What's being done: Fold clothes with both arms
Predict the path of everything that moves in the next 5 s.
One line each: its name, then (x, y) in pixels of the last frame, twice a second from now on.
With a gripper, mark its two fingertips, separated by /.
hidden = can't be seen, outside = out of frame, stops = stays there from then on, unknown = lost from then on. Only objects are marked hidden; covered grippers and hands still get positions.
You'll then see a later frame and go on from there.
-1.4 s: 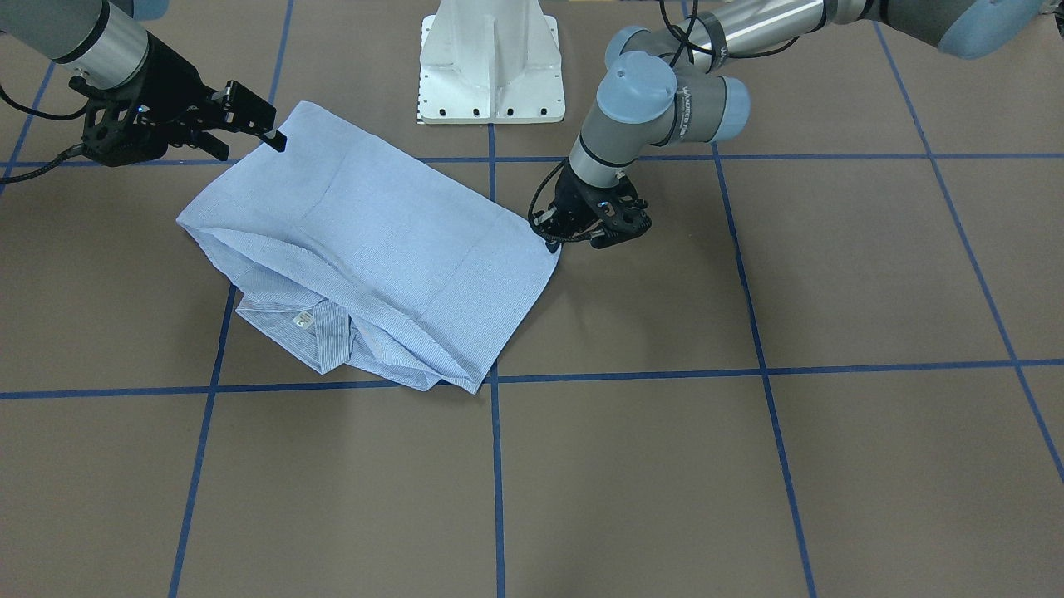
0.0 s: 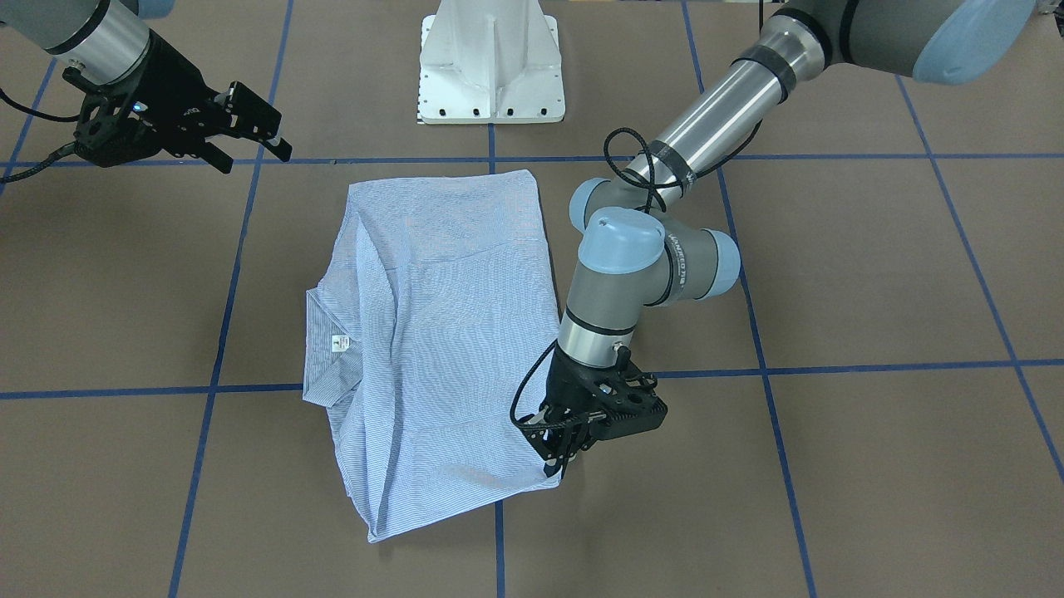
light blue striped shirt: (439, 350) (445, 361) (452, 371) stops
robot's left gripper: (552, 476)/(551, 476) (551, 490)/(543, 492) (568, 474)/(517, 479) (627, 417)/(570, 418) (647, 392)/(589, 392) (645, 389)/(587, 390) (640, 386)/(582, 386) (636, 382)/(578, 382) (632, 375)/(574, 376) (618, 354)/(556, 352) (609, 354)/(546, 350)
robot's right gripper: (288, 157)/(234, 169) (293, 161)/(237, 174) (324, 198)/(266, 210) (390, 242)/(327, 253) (418, 274)/(358, 290) (409, 294)/(353, 311) (391, 302)/(334, 320) (331, 318)/(271, 337) (294, 310)/(231, 329) (369, 346)/(306, 370) (374, 392)/(312, 418)

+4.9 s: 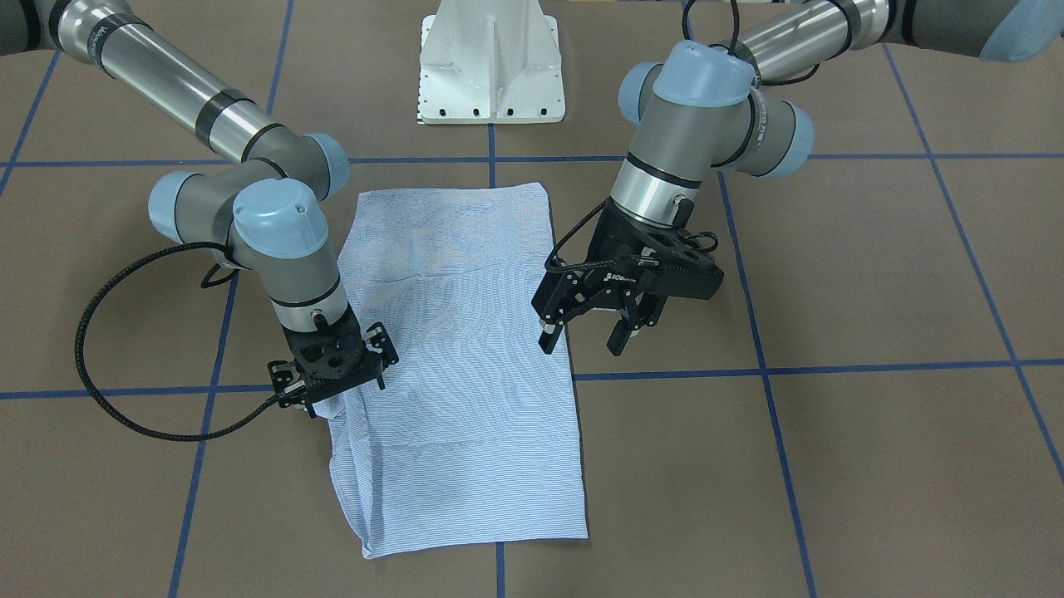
robot's left gripper: (610, 353)/(547, 350) (608, 354)/(544, 350) (602, 353)/(538, 349) (600, 352)/(535, 348) (596, 334)/(533, 329) (579, 241)/(527, 239) (542, 196)/(499, 199) (542, 194)/(501, 200) (548, 199)/(507, 207) stops
robot's right gripper: (379, 386)/(317, 412) (362, 404)/(299, 428) (344, 415)/(279, 439) (314, 426)/(247, 451) (312, 406)/(244, 435) (307, 337)/(243, 359) (308, 282)/(248, 296) (310, 258)/(251, 270) stops

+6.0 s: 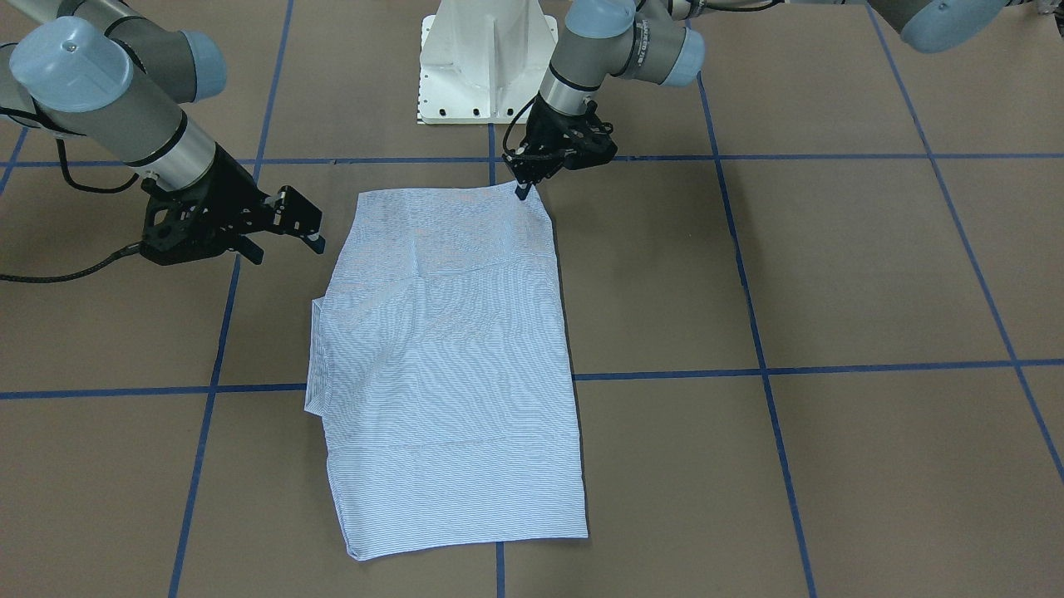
robot's right gripper: (328, 247)/(271, 256) (377, 221)/(326, 220) (410, 204)/(361, 194) (422, 193)/(373, 180) (414, 200)/(369, 179) (413, 205)/(370, 183) (413, 208)/(371, 185) (417, 211)/(374, 188) (413, 212)/(372, 190) (405, 211)/(380, 196) (401, 206)/(381, 194)

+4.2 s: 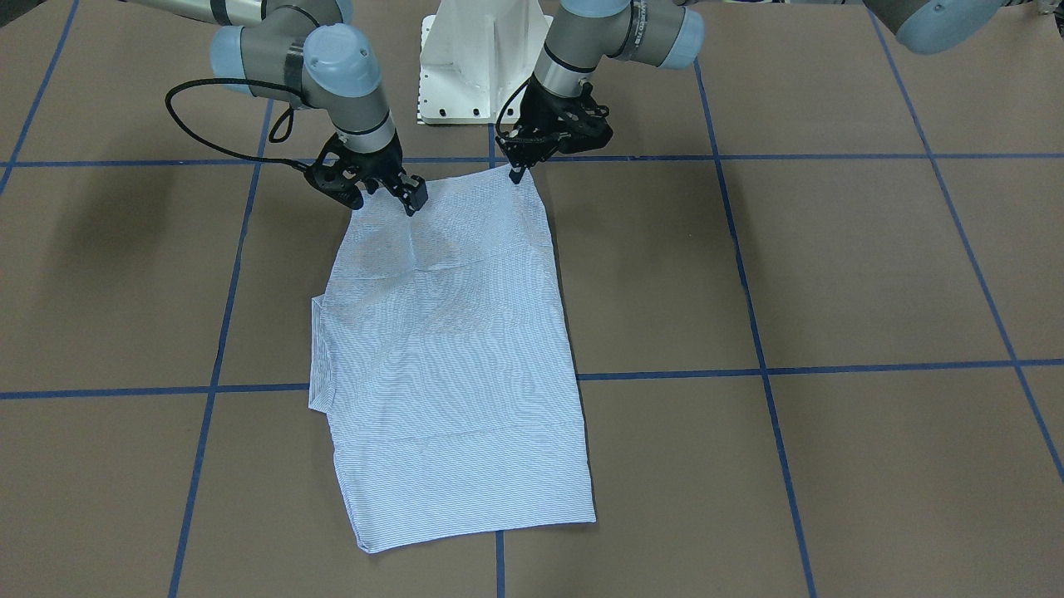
light blue striped shirt: (454, 367) (454, 367) (454, 367) (454, 367) (454, 367) (454, 367) (453, 364) (452, 362) (452, 362) (458, 342) (464, 322)
robot's left gripper: (516, 182)/(514, 182) (516, 183)/(515, 183) (516, 183)/(515, 183) (516, 182)/(515, 183) (515, 182)/(514, 182) (516, 182)/(515, 182) (517, 183)/(516, 183) (516, 182)/(515, 182) (515, 182)/(514, 182) (515, 182)/(514, 182) (517, 153)/(516, 154)
robot's right gripper: (412, 212)/(373, 191) (403, 209)/(382, 197) (402, 207)/(375, 191) (403, 210)/(362, 183) (407, 203)/(366, 176) (409, 200)/(370, 175) (403, 197)/(380, 182) (399, 198)/(381, 187) (391, 195)/(391, 195) (391, 194)/(391, 193) (395, 170)/(394, 169)

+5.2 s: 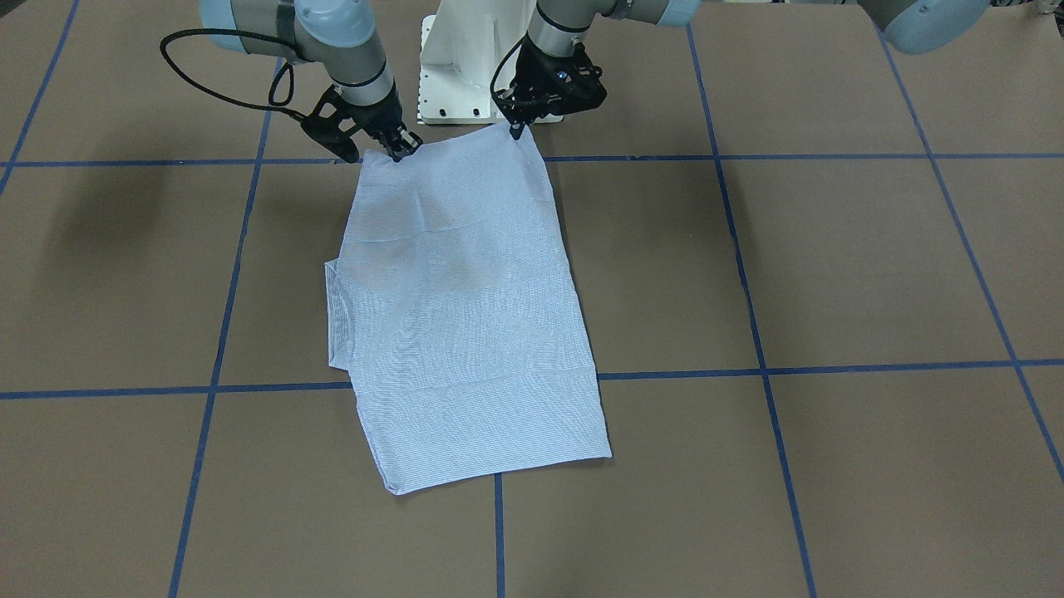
light blue striped shirt: (465, 316) (474, 256) (481, 205) (484, 184) (486, 203) (488, 223) (490, 244) (495, 266) (496, 275) (498, 283) (499, 290)
robot's left gripper: (516, 138)/(515, 138) (518, 87)/(517, 87) (529, 37)/(528, 37) (530, 23)/(529, 23) (532, 59)/(531, 59) (550, 136)/(548, 136) (569, 202)/(567, 202) (573, 239)/(571, 239) (587, 285)/(586, 286) (586, 304)/(585, 305) (598, 319)/(591, 321)
robot's right gripper: (398, 158)/(397, 158) (400, 100)/(400, 99) (405, 42)/(404, 41) (403, 48)/(403, 48) (413, 91)/(413, 91) (426, 137)/(425, 137) (423, 224)/(422, 224) (442, 269)/(442, 268) (447, 301)/(446, 301) (442, 314)/(441, 314) (451, 328)/(424, 311)

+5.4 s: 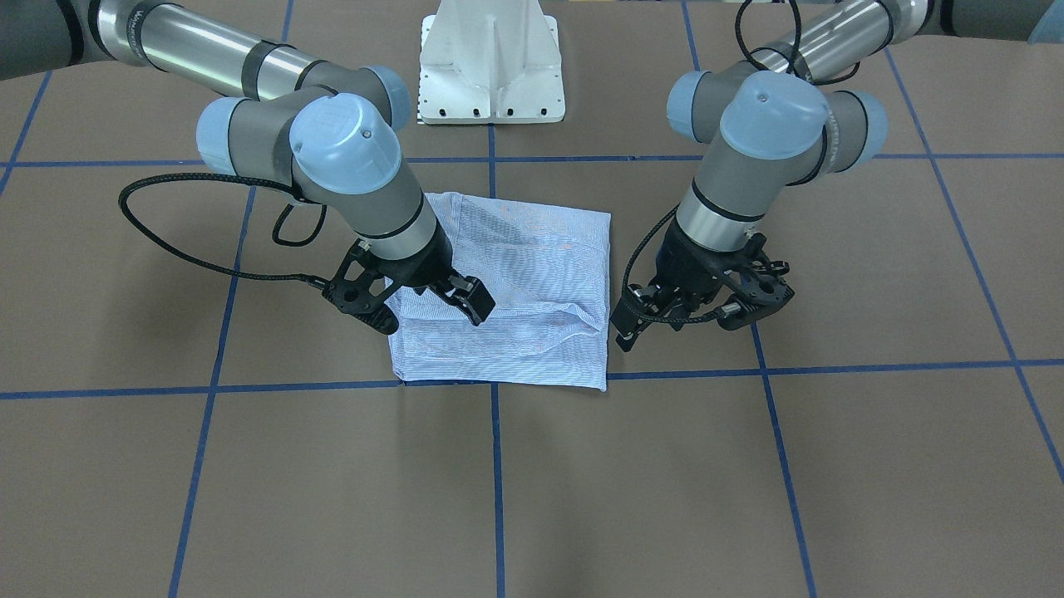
robot's left gripper: (665, 331)/(625, 346) (707, 319)/(653, 337) (710, 318)/(656, 336) (708, 317)/(654, 335) (707, 317)/(653, 335) (708, 317)/(655, 336) (708, 317)/(654, 335) (725, 298)/(666, 307) (841, 295)/(772, 291) outside/(1009, 329) outside
robot's right gripper: (477, 319)/(425, 291) (488, 258)/(438, 239) (483, 212)/(433, 191) (464, 211)/(416, 190) (448, 241)/(401, 220) (437, 240)/(388, 218) (424, 237)/(374, 216) (393, 254)/(338, 237) (276, 297)/(206, 292) (102, 324)/(14, 328) outside

